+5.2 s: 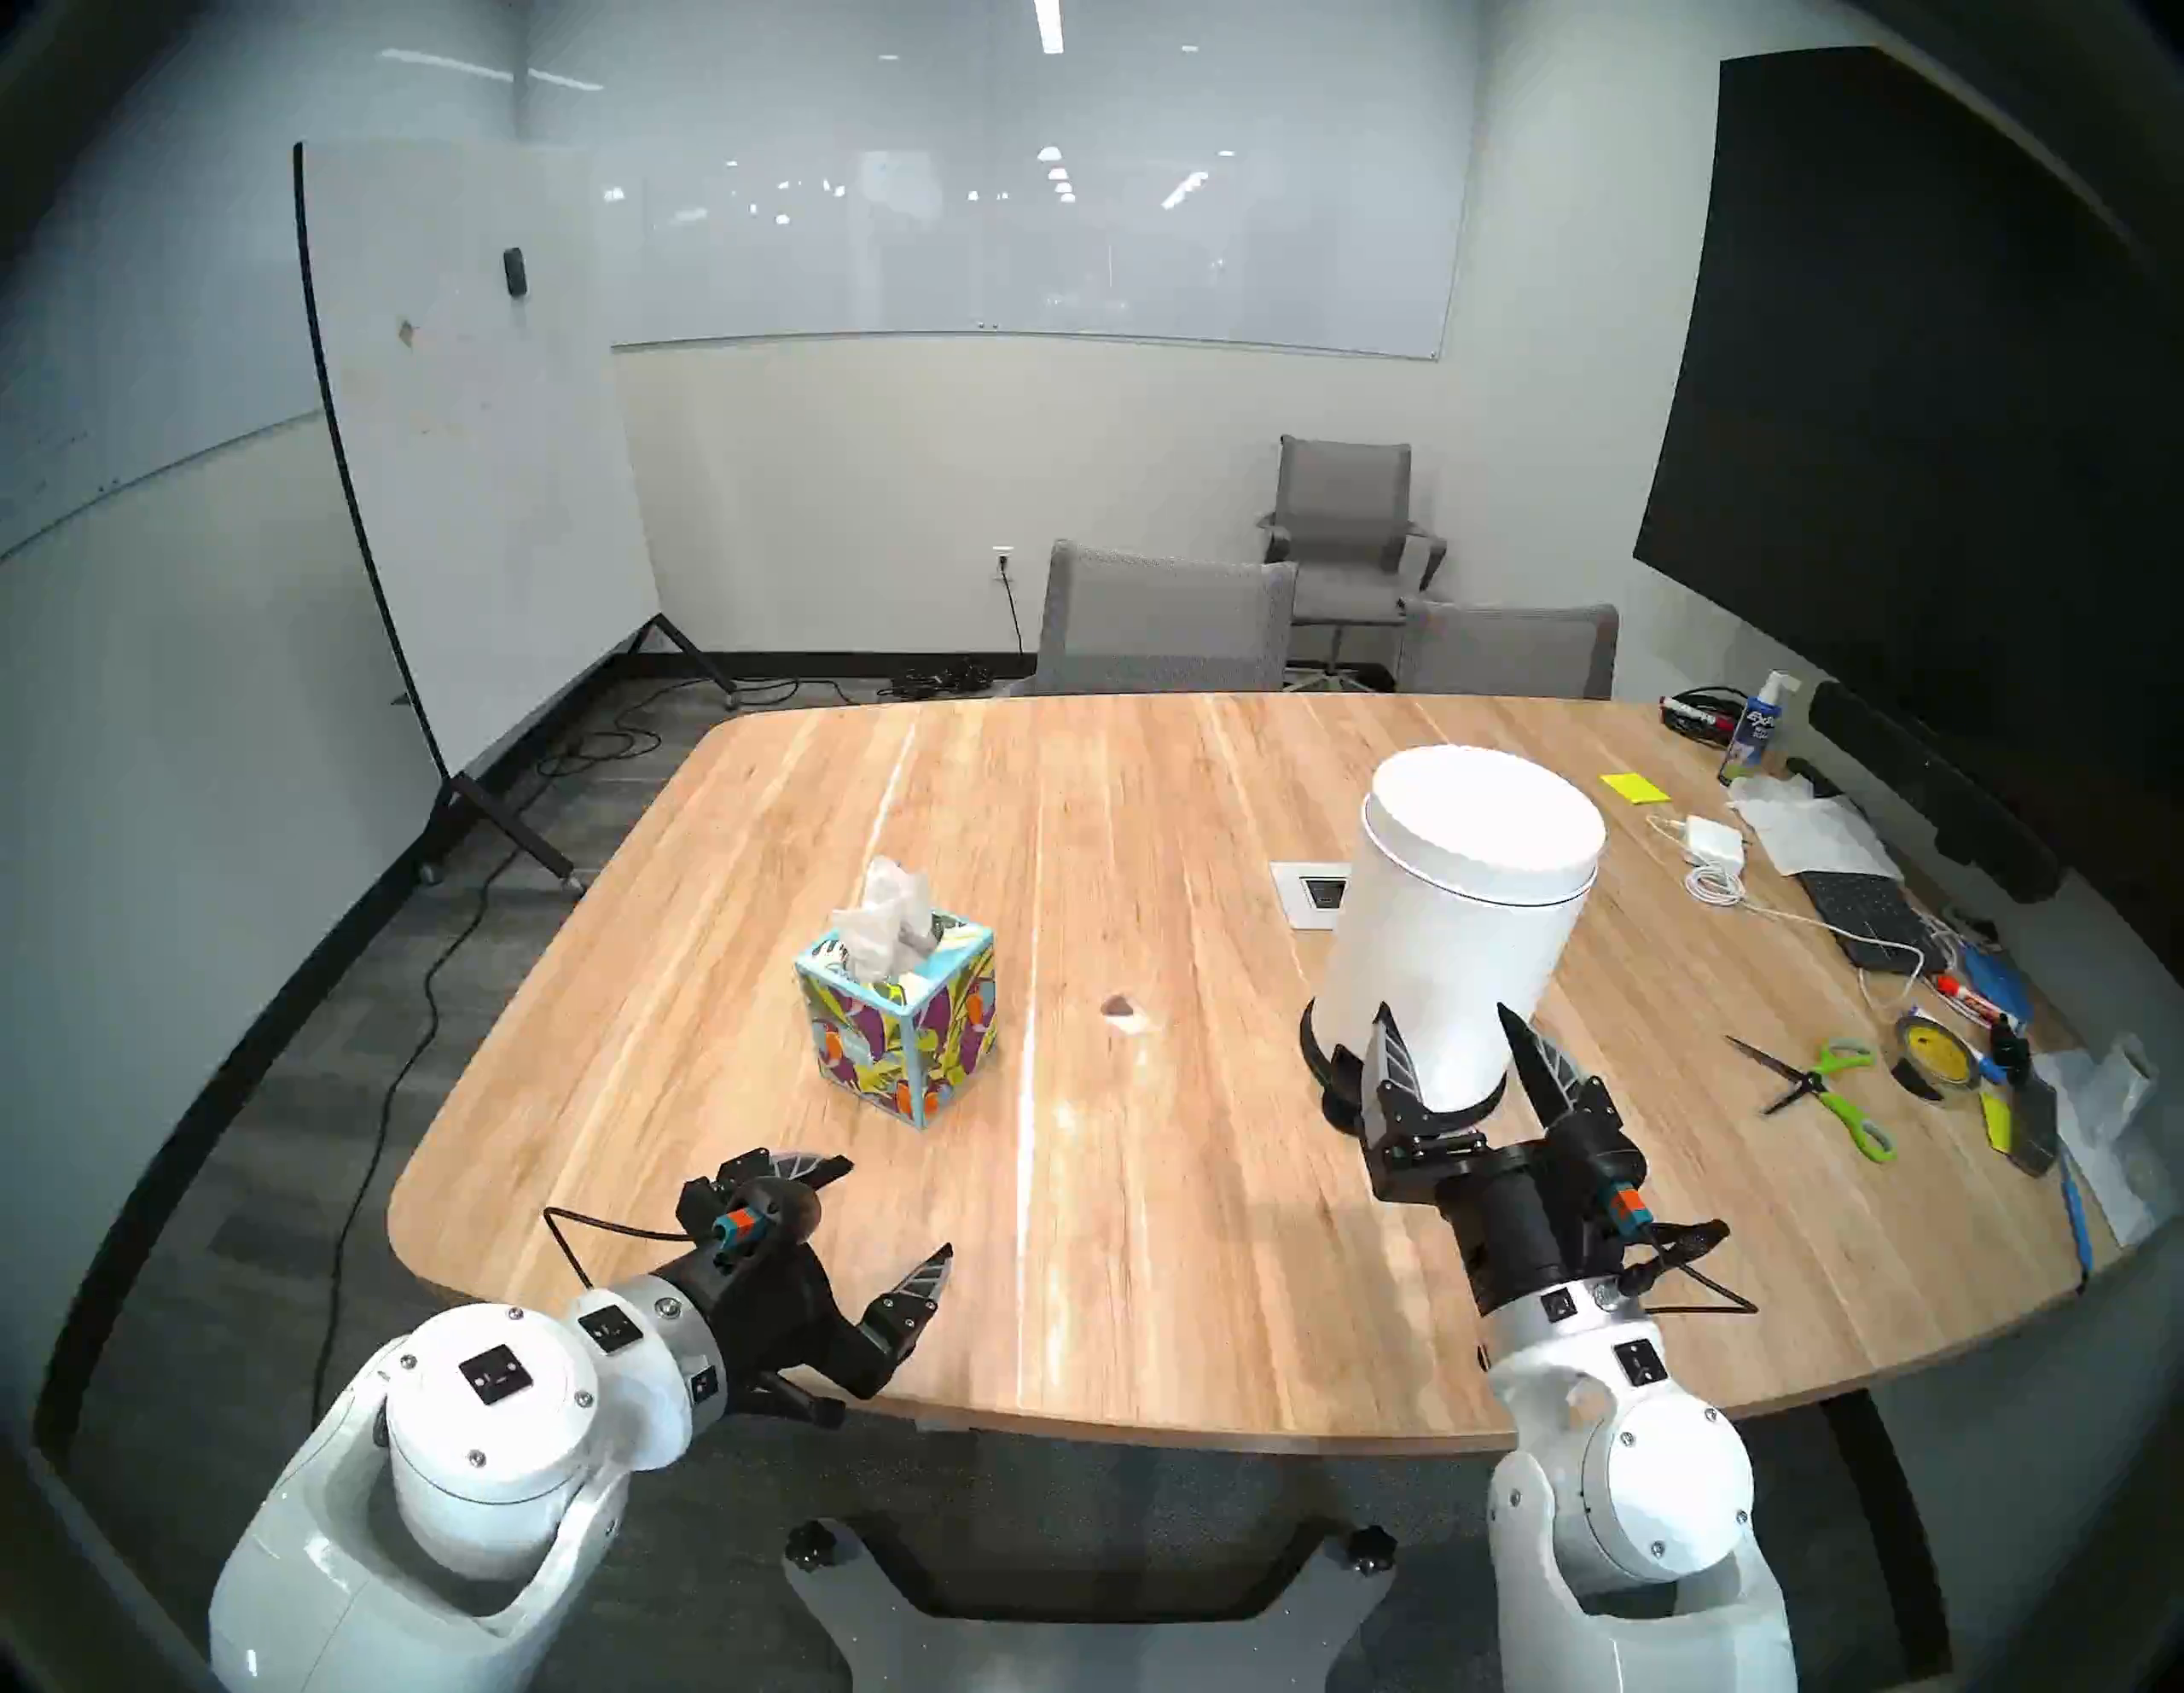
colorful tissue box: (897, 1017) (897, 1017) (897, 1017) (897, 1017) (897, 1017) (897, 1017) (896, 1014) (895, 1012) (890, 1008) (868, 996) (856, 987)
white tissue: (887, 925) (887, 925) (887, 925) (887, 925) (887, 925) (887, 925) (884, 922) (882, 920) (876, 916) (851, 904) (839, 895)
robot's left gripper: (860, 1162)/(952, 1240) (957, 1198)/(1050, 1282) (967, 1128)/(1062, 1193) (952, 1092)/(1044, 1151) (1007, 1089)/(1098, 1154) (1032, 1086)/(1121, 1144) (1026, 1036)/(1115, 1085) (1012, 1038)/(1099, 1080) (990, 1019)/(1077, 1051) (964, 1015)/(1050, 1043) (955, 999)/(1041, 1025)

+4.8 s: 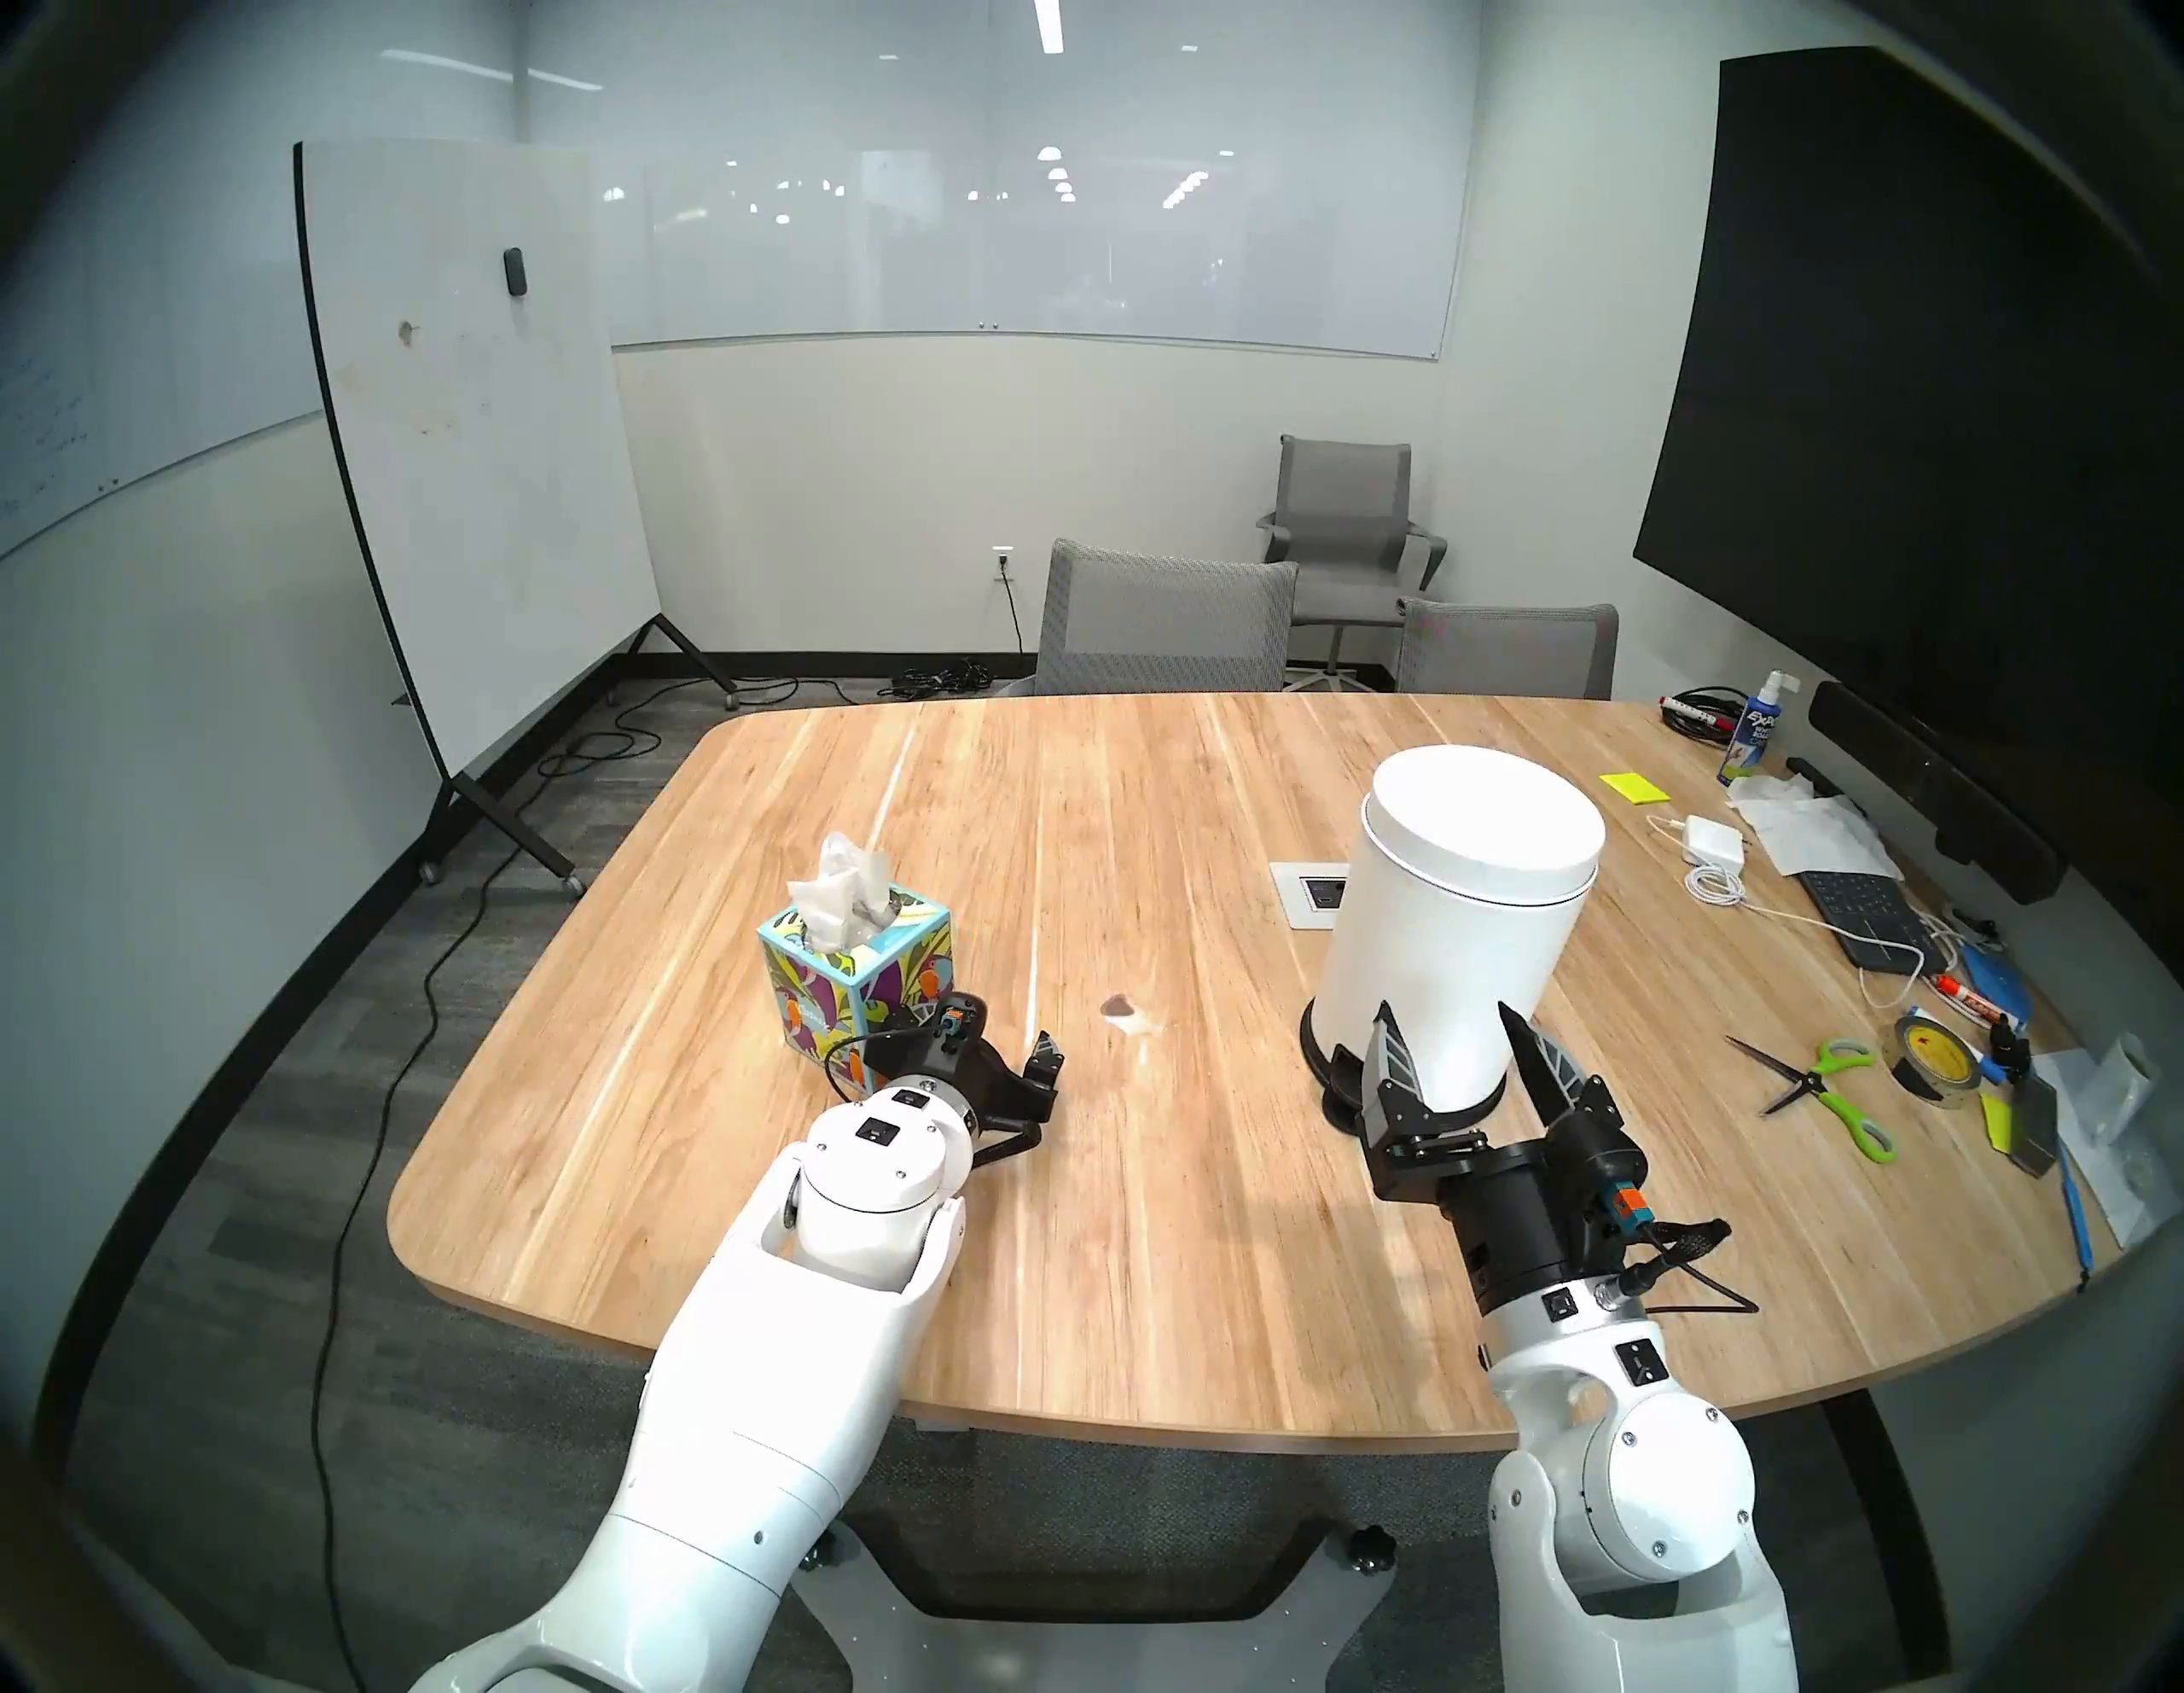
white tissue: (843, 898) (833, 891) (822, 884) (822, 884) (822, 884) (822, 884) (822, 884) (822, 884) (825, 881) (815, 848) (779, 881)
robot's left gripper: (957, 1002)/(1043, 1028) (948, 1002)/(1033, 1026) (945, 991)/(1029, 1015) (962, 942)/(1052, 973) (894, 836)/(995, 872) (737, 818)/(844, 842) (728, 878)/(823, 903) (770, 864)/(864, 888) (816, 886)/(820, 886) (779, 778)/(782, 778) (751, 814)/(755, 815)

